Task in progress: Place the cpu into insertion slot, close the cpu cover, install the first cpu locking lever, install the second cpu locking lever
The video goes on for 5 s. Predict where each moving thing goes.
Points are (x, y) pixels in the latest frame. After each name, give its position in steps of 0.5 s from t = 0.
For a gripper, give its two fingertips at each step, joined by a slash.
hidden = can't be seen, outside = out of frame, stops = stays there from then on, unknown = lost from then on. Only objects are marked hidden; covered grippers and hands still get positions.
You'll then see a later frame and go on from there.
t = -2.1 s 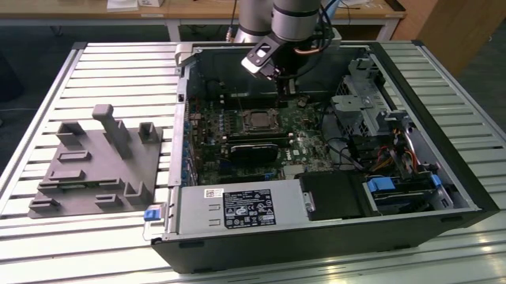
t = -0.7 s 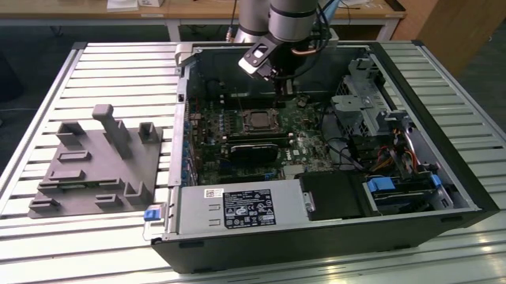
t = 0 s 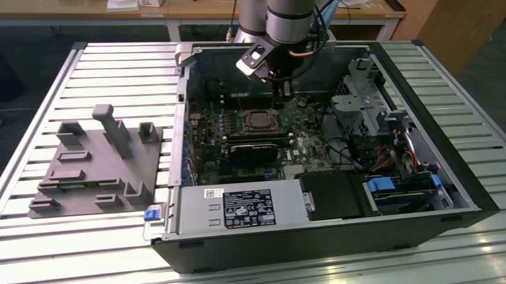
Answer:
gripper: (277, 112)/(277, 112) (274, 113)/(274, 112) (269, 113)/(269, 113) (267, 113)/(267, 113) (265, 113)/(265, 113) stops

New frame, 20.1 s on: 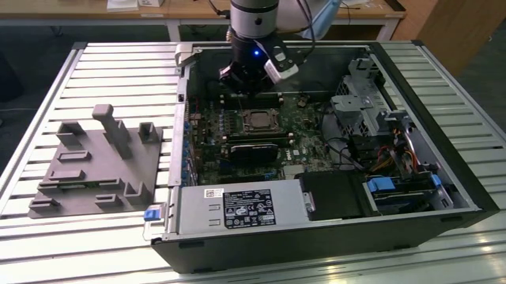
gripper: (251, 109)/(250, 109) (245, 109)/(244, 109) (240, 109)/(240, 110) (239, 110)/(239, 110) (237, 110)/(237, 110) (234, 110)/(234, 110) (233, 108)/(233, 108) (232, 105)/(232, 105) (232, 103)/(232, 103) stops

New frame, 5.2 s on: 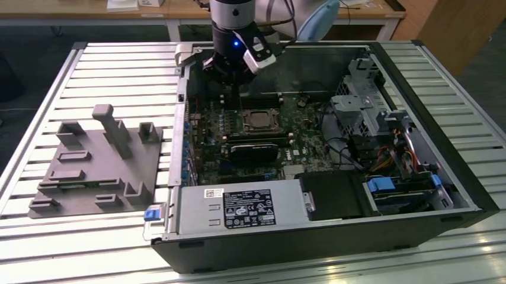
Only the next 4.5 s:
thin metal CPU locking lever: (241, 100) (246, 102) (251, 103) (255, 104) stops
gripper: (234, 100)/(234, 100) (239, 100)/(239, 100) (243, 100)/(243, 100) (247, 100)/(246, 100) (247, 100)/(247, 100) (248, 99)/(247, 99) (249, 100)/(249, 101) (251, 102)/(251, 102) stops

